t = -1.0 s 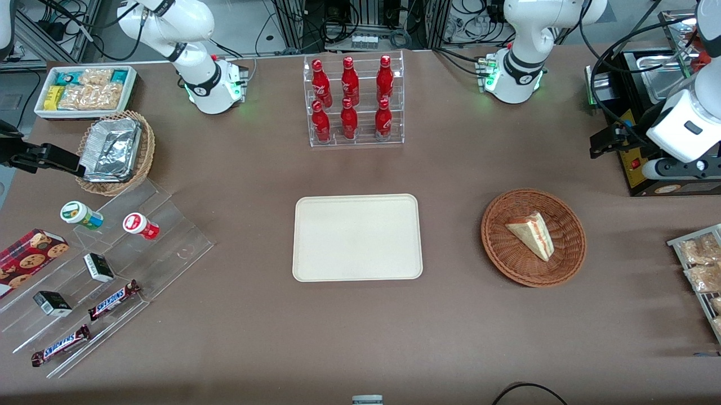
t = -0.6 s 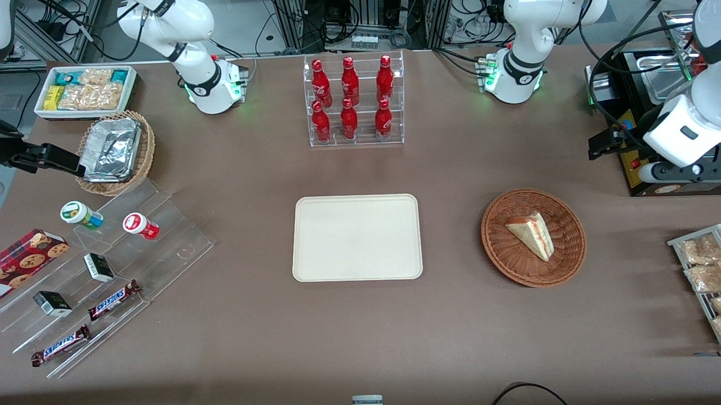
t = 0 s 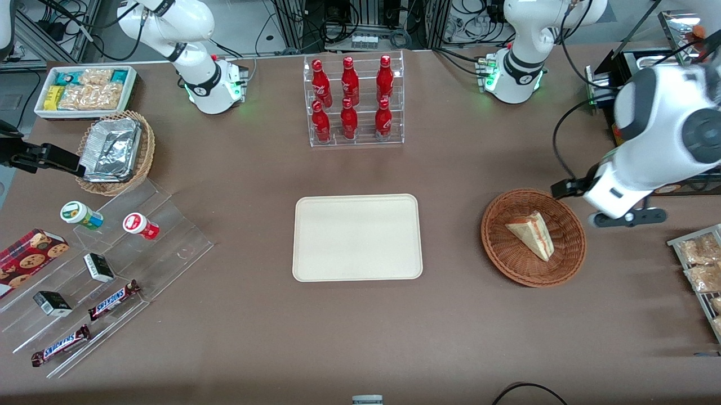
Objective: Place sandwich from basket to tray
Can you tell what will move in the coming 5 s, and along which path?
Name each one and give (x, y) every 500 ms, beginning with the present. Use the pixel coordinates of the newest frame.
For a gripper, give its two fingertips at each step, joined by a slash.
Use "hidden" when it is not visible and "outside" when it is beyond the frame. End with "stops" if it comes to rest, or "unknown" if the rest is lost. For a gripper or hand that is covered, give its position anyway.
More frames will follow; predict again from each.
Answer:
triangular sandwich: (533, 235) (533, 235) (533, 235) (533, 235) (533, 235) (533, 237) (522, 227) (466, 212) (394, 213) (362, 222) (359, 224)
gripper: (559, 195)/(598, 191) (539, 222)/(567, 205) (528, 233)/(547, 211) (521, 231)/(541, 210) (521, 234)/(540, 213) (525, 230)/(533, 221) (530, 217)/(534, 213) (457, 190)/(462, 187) (379, 188)/(384, 187) (357, 208)/(362, 208) (352, 212)/(357, 212)

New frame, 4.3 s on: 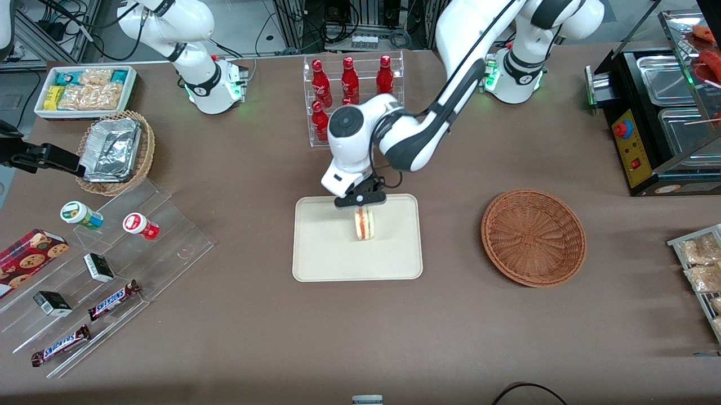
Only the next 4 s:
gripper: (360, 200)/(365, 199) (354, 212)/(359, 212) (344, 213)/(359, 212) (349, 208)/(381, 202) (402, 191)/(439, 177) (489, 160)/(533, 151) (564, 139)/(611, 140) (612, 129)/(659, 131) (615, 133)/(663, 133)

